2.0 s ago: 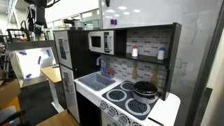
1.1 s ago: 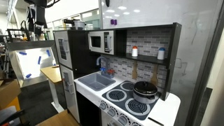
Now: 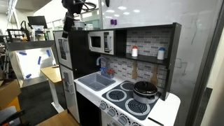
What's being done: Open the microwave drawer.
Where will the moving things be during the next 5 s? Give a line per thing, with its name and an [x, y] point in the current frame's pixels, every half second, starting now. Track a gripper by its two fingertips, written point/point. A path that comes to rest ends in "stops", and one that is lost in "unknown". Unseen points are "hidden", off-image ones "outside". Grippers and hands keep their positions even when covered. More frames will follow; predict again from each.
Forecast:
gripper: [65, 37]/[66, 30] [72, 39]/[77, 30] [87, 47]/[95, 36] [96, 48]/[105, 38] [100, 46]/[110, 36] [100, 46]/[110, 36] [100, 46]/[110, 36] [100, 46]/[110, 36] [101, 43]/[113, 33] stops

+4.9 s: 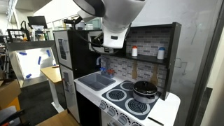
toy microwave door: [101, 42] [101, 42] [101, 42] [101, 42] [101, 42] [100, 43] [97, 43] [96, 43] hidden hidden hidden
gripper: [101, 43]/[113, 33] [97, 43]/[109, 33] [99, 51]/[110, 42] [99, 51]/[111, 43] [98, 49]/[109, 41] [98, 49]/[109, 41] [95, 52]/[106, 45] [92, 53]/[104, 46] [88, 53]/[101, 46] [87, 56]/[100, 50] [92, 60]/[106, 53]

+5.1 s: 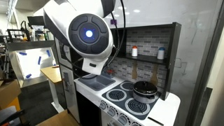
gripper: [95, 59]/[109, 52] [97, 46]/[110, 38] [93, 41]/[106, 33] [88, 42]/[100, 35] [82, 44]/[95, 37] [79, 45]/[92, 38] [74, 47]/[87, 40] [69, 48]/[83, 41] stops

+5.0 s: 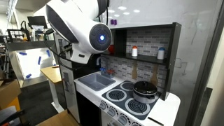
gripper: [68, 48]/[81, 41] [68, 48]/[81, 41] [68, 48]/[81, 41] [63, 50]/[77, 44] [58, 51]/[72, 45] [52, 51]/[67, 44] [48, 51]/[63, 44] [46, 51]/[61, 44] [44, 51]/[58, 44] [46, 52]/[60, 45] [50, 58]/[63, 48]

